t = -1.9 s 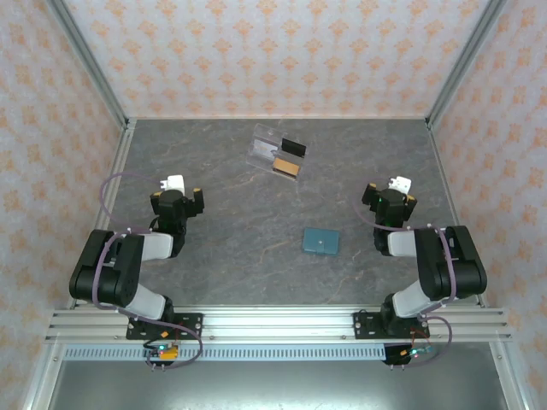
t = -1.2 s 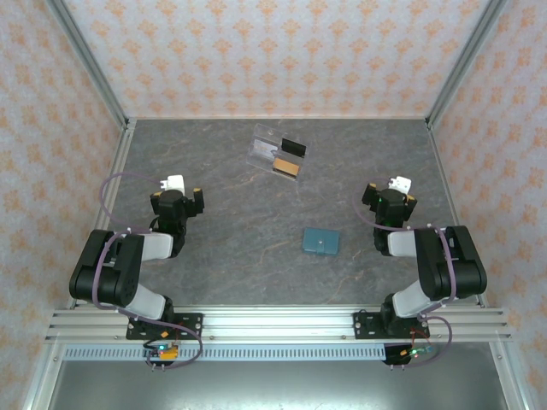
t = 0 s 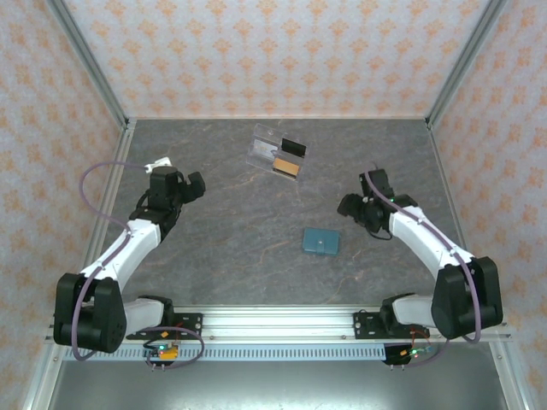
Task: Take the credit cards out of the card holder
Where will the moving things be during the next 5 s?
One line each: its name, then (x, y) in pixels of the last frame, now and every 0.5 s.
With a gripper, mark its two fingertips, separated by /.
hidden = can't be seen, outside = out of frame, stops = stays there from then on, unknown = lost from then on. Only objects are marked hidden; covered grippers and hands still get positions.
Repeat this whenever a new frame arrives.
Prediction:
teal card holder: (320, 241) (320, 241) (287, 227) (282, 225) (282, 225) (283, 228) (284, 229) (284, 229) (285, 229) (288, 226) (289, 225)
robot's left gripper: (166, 189)/(195, 178) (191, 185)/(219, 177) (221, 196)/(244, 190) (251, 205)/(267, 203) (269, 216)/(281, 215) (270, 227)/(278, 226) (268, 229)/(277, 226) (271, 228)/(279, 224) (275, 228)/(280, 225) (280, 220)/(280, 220) (280, 221)/(280, 221)
robot's right gripper: (346, 209)/(365, 219) (334, 236)/(342, 240) (297, 217)/(304, 219) (301, 212)/(310, 215) (299, 228)/(306, 232) (295, 220)/(300, 223) (295, 220)/(303, 223) (295, 226)/(300, 227) (295, 225)/(301, 227) (297, 217)/(305, 220) (286, 221)/(294, 224)

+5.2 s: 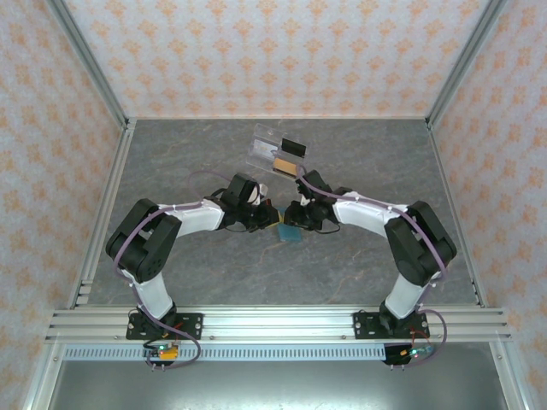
teal card holder: (289, 225) (288, 224) (285, 225) (280, 226) (280, 225) (266, 226) (263, 227) (273, 224) stops
robot's left gripper: (280, 221)/(280, 221) (278, 220)/(279, 220) (277, 220)/(277, 220) (259, 218)/(277, 212) (233, 210)/(258, 200) (214, 205)/(239, 191) (224, 209)/(243, 199) (268, 213)/(273, 212) (283, 217)/(283, 217) (286, 217)/(286, 217) (259, 207)/(269, 204)
robot's right gripper: (288, 222)/(295, 224) (290, 221)/(293, 222) (304, 219)/(304, 219) (298, 220)/(306, 222) (298, 215)/(298, 215) (273, 209)/(274, 209) (287, 207)/(287, 207) (302, 214)/(303, 215) (306, 214)/(311, 215) (296, 221)/(298, 222) (298, 228)/(299, 228)

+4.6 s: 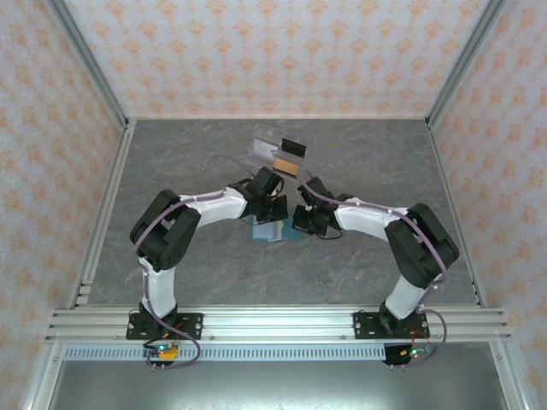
robot's left gripper: (285, 215)/(285, 215) (255, 211)/(267, 208) (254, 221)/(264, 219) (255, 222)/(265, 220) (260, 223)/(270, 220) (275, 220)/(282, 218) (284, 217)/(293, 212) (292, 214)/(300, 210) (264, 194)/(275, 187) (252, 216)/(263, 209) (257, 221)/(265, 217)
robot's right gripper: (297, 225)/(299, 226) (298, 228)/(299, 228) (297, 227)/(299, 228) (297, 227)/(299, 228) (297, 227)/(299, 228) (297, 227)/(299, 227) (305, 222)/(308, 223) (298, 217)/(305, 219) (280, 222)/(292, 224) stops

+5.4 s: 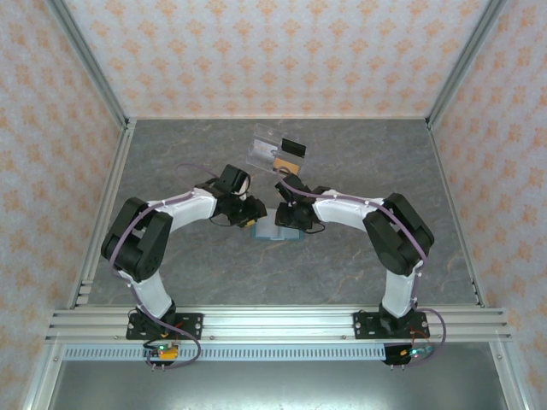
white card with black stripe: (268, 224) (268, 224) (268, 224) (268, 224) (268, 224) (268, 224) (271, 223) (277, 222) (284, 222) (289, 222) (294, 222)
robot's left gripper: (257, 220)/(265, 216) (260, 219)/(268, 214) (259, 221)/(268, 217) (259, 221)/(270, 216) (259, 221)/(270, 217) (262, 221)/(273, 218) (265, 220)/(274, 217) (270, 220)/(278, 216) (279, 217)/(287, 213) (286, 217)/(294, 213) (290, 216)/(296, 214)
robot's right gripper: (282, 221)/(293, 223) (283, 221)/(293, 223) (283, 221)/(293, 223) (283, 221)/(293, 223) (283, 221)/(293, 223) (283, 222)/(293, 223) (286, 220)/(295, 222) (290, 219)/(299, 221) (291, 218)/(300, 221) (298, 221)/(306, 224) (310, 214)/(316, 216)

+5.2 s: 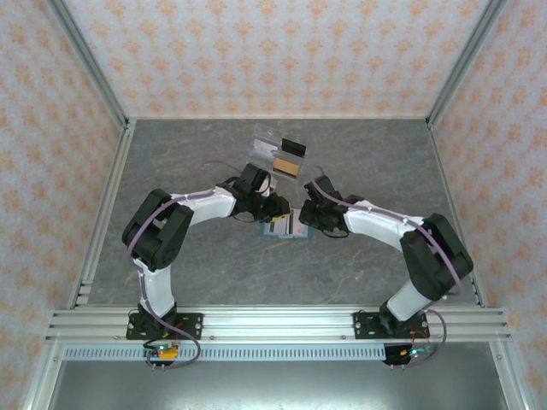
white card with black stripe: (297, 222) (296, 222) (295, 221) (290, 214) (282, 202) (275, 190) (275, 177) (277, 163) (278, 152) (267, 145) (263, 143)
robot's left gripper: (284, 216)/(290, 213) (283, 219)/(289, 217) (285, 219)/(289, 217) (284, 218)/(285, 218) (267, 209)/(268, 209) (269, 185)/(270, 185) (269, 165)/(269, 165) (261, 174)/(267, 165) (221, 196)/(246, 181) (216, 207)/(242, 194) (217, 211)/(243, 198)
robot's right gripper: (305, 216)/(311, 218) (302, 222)/(306, 223) (300, 221)/(304, 222) (300, 220)/(304, 222) (298, 218)/(305, 220) (291, 176)/(304, 186) (281, 165)/(285, 173) (286, 167)/(287, 167) (286, 150)/(286, 150) (273, 146)/(273, 146) (267, 139)/(267, 139)

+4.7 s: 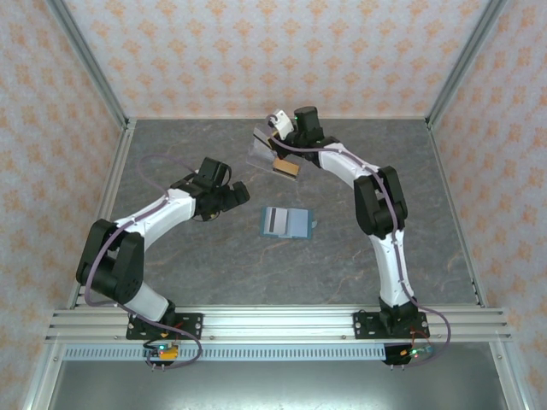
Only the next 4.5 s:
robot's left gripper: (216, 210)/(243, 197) (218, 212)/(244, 199) (219, 213)/(245, 200) (220, 213)/(246, 200) (226, 212)/(252, 200) (245, 212)/(268, 203) (260, 214)/(274, 208) (264, 218)/(270, 215) stops
robot's right gripper: (269, 140)/(269, 140) (268, 144)/(268, 144) (268, 147)/(270, 143) (274, 147)/(281, 142) (291, 177)/(307, 176) (286, 215)/(294, 218) (285, 218)/(289, 220) (283, 216)/(286, 218) stops

